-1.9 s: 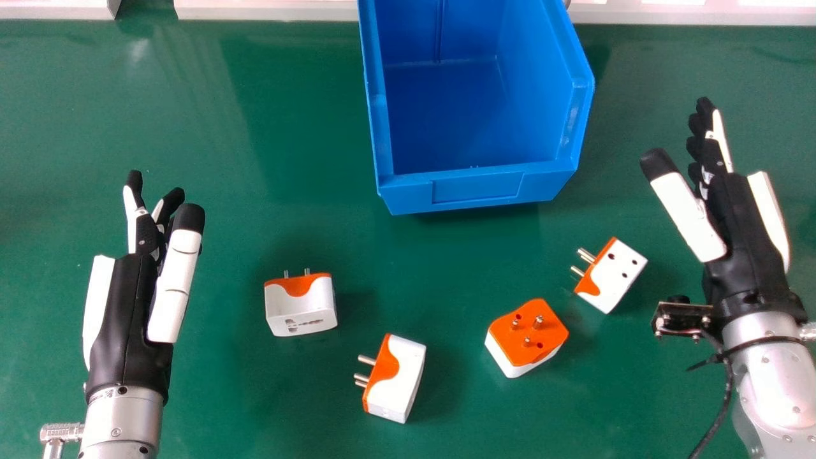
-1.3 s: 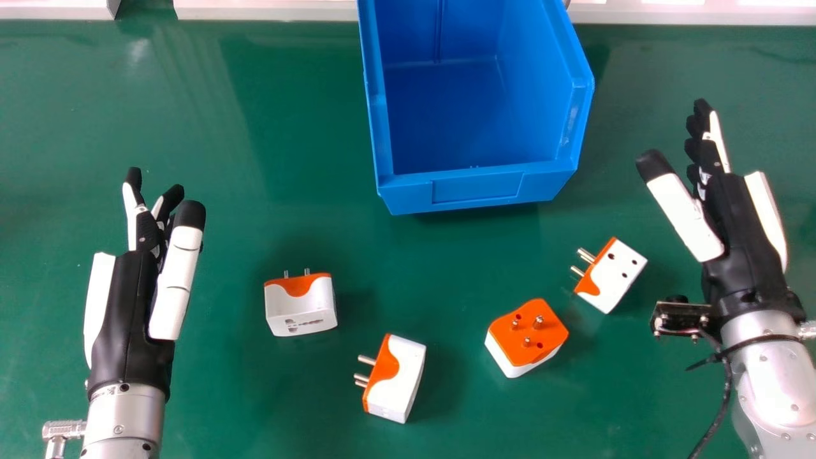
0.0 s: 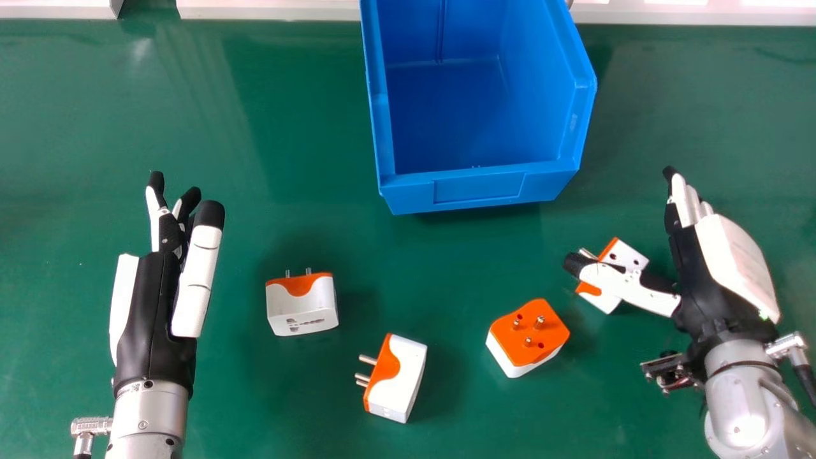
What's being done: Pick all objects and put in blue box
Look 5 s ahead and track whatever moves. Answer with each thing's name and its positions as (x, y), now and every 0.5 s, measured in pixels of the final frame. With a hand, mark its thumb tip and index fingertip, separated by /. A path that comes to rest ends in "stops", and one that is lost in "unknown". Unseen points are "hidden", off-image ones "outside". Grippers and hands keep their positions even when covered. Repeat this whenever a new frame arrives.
white and orange plug adapter: (609, 275) (609, 275) (609, 274) (608, 272) (609, 266) (619, 247) (618, 247) (616, 246) (581, 208) (533, 152) (502, 108)
left robot hand: (212, 205)/(157, 176) (207, 208)/(152, 177) (198, 210)/(146, 179) (192, 212)/(141, 181) (188, 211)/(137, 179) (186, 207)/(135, 177) (188, 205)/(136, 174) (189, 202)/(136, 171) stops
right robot hand: (570, 261)/(668, 171) (562, 293)/(659, 199) (561, 293)/(655, 198) (560, 293)/(651, 198) (565, 291)/(641, 203) (574, 280)/(615, 217) (565, 278)/(606, 218) (555, 275)/(597, 219) (514, 244)/(555, 179) (470, 198)/(508, 119) (451, 157)/(483, 72)

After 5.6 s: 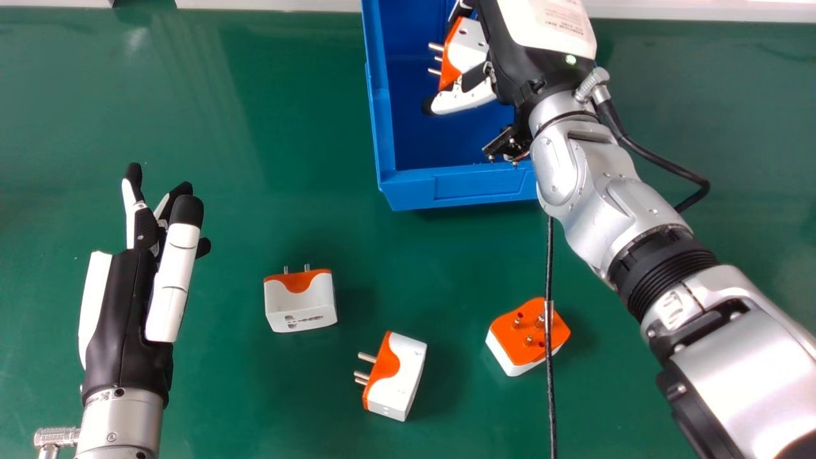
white and orange plug adapter: (465, 56) (447, 143) (431, 134) (435, 136) (438, 139) (439, 139) (435, 140) stops
white and orange plug adapter: (528, 337) (528, 337) (528, 337) (519, 337) (521, 338) (522, 338) (518, 336) (515, 333) (511, 331) (513, 328) (519, 324)
right robot hand: (427, 108)/(454, 15) (426, 130)/(441, 45) (407, 103)/(454, 0) (441, 242)/(500, 96) (479, 327)/(537, 198) (500, 373)/(563, 259) (497, 377)/(558, 266) (489, 374)/(547, 262) (481, 370)/(535, 258) (480, 366)/(521, 261) (484, 359)/(511, 278)

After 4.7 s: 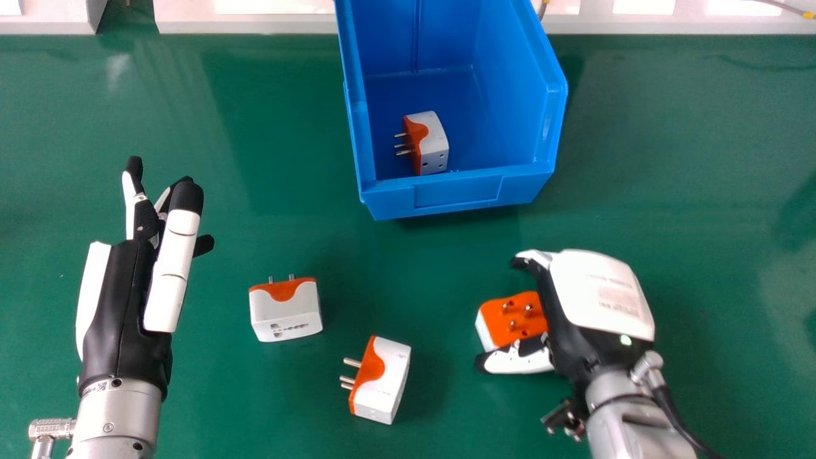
white and orange plug adapter: (425, 142) (432, 142) (436, 139) (436, 139) (439, 137) (440, 136) (441, 135) (441, 134) (443, 134) (455, 135) (466, 136)
white and orange plug adapter: (514, 326) (523, 323) (523, 333) (505, 264) (468, 130) (454, 91) (447, 78) (445, 68) (447, 67) (436, 84) (426, 100)
right robot hand: (481, 363)/(515, 263) (486, 356)/(507, 288) (482, 368)/(506, 300) (458, 305)/(487, 224) (416, 177)/(441, 88) (407, 137)/(429, 50) (407, 122)/(426, 40) (410, 111)/(427, 31) (414, 107)/(432, 25) (407, 107)/(438, 14) (399, 106)/(444, 4)

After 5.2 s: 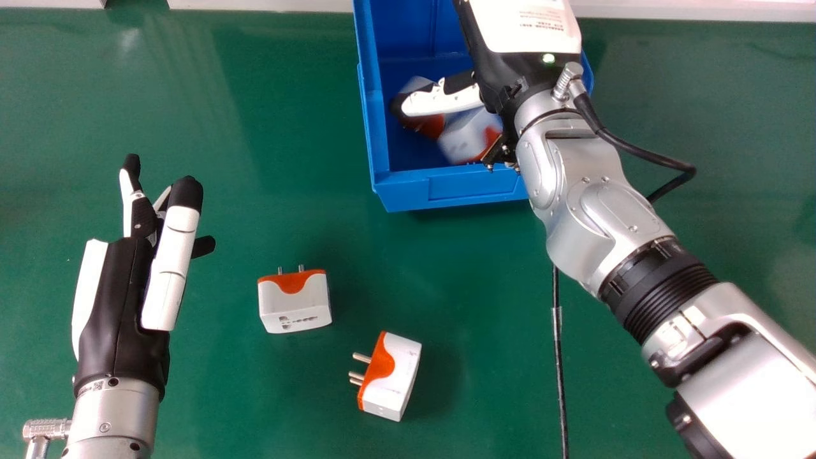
white and orange plug adapter: (471, 136) (474, 123) (477, 113) (476, 115) (476, 117) (477, 118) (475, 119) (469, 121) (462, 121) (469, 120) (472, 120)
white and orange plug adapter: (389, 376) (389, 376) (389, 376) (388, 378) (388, 379) (387, 380) (384, 380) (380, 379) (374, 379) (373, 360) (387, 327)
left robot hand: (186, 182)/(131, 158) (188, 179)/(133, 155) (193, 181)/(137, 155) (210, 199)/(151, 172) (227, 217)/(166, 189) (227, 219)/(166, 191) (228, 218)/(166, 191) (229, 216)/(167, 188) (233, 210)/(169, 181) stops
right robot hand: (396, 106)/(446, 0) (392, 112)/(446, 0) (390, 141)/(447, 21) (401, 268)/(453, 125) (413, 394)/(459, 229) (395, 436)/(421, 271) (384, 452)/(400, 286) (377, 450)/(390, 281) (370, 448)/(376, 288) (366, 412)/(375, 306) (380, 377)/(390, 280)

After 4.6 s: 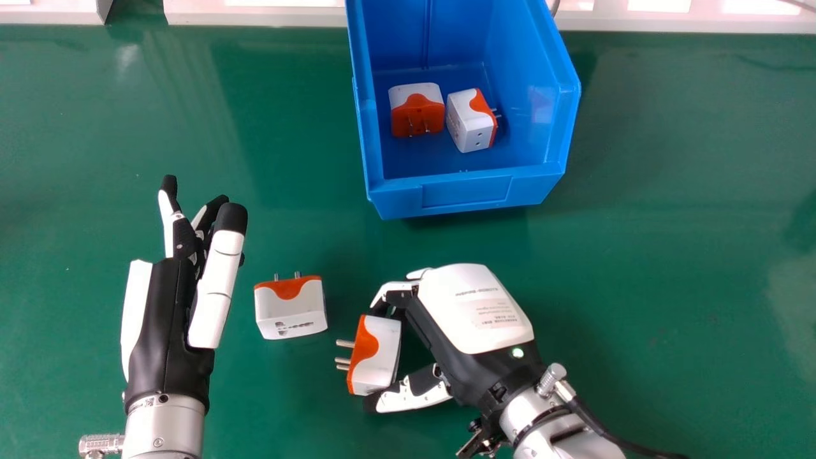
white and orange plug adapter: (417, 110) (417, 110) (417, 110) (418, 109) (421, 104) (423, 101) (423, 101) (423, 101) (423, 97) (425, 87) (427, 78)
white and orange plug adapter: (374, 356) (391, 320) (408, 285) (422, 235) (424, 129) (426, 61) (428, 50) (429, 48) (432, 69) (440, 101) (447, 133)
left robot hand: (232, 208)/(168, 180) (230, 203)/(167, 175) (228, 199)/(166, 170) (226, 195)/(164, 166) (218, 198)/(160, 170) (212, 199)/(157, 172) (208, 198)/(153, 170) stops
right robot hand: (366, 403)/(375, 310) (384, 371)/(394, 272) (401, 338)/(413, 235) (417, 291)/(428, 184) (422, 182)/(428, 78) (425, 113)/(431, 11) (427, 104)/(436, 4) (427, 101)/(438, 2) (420, 106)/(437, 3) (407, 107)/(443, 2) (393, 108)/(449, 0)

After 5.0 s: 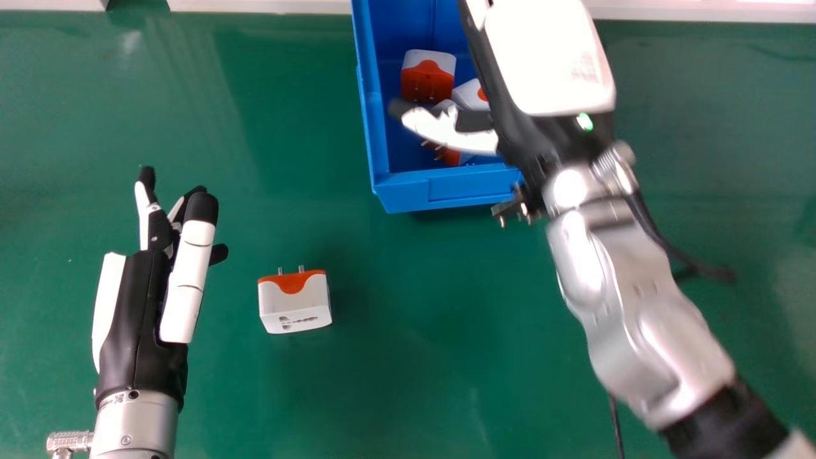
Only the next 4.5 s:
white and orange plug adapter: (294, 301) (294, 304) (293, 305) (293, 305) (293, 305) (293, 305) (292, 305) (286, 309) (309, 313) (338, 315)
right robot hand: (393, 108)/(449, 0) (374, 309)/(412, 152) (334, 417)/(351, 246) (294, 394)/(303, 246) (285, 365)/(281, 235) (292, 356)/(279, 242) (294, 359)/(280, 264) (287, 365)/(257, 279) (298, 359)/(272, 287) (319, 358)/(302, 285)

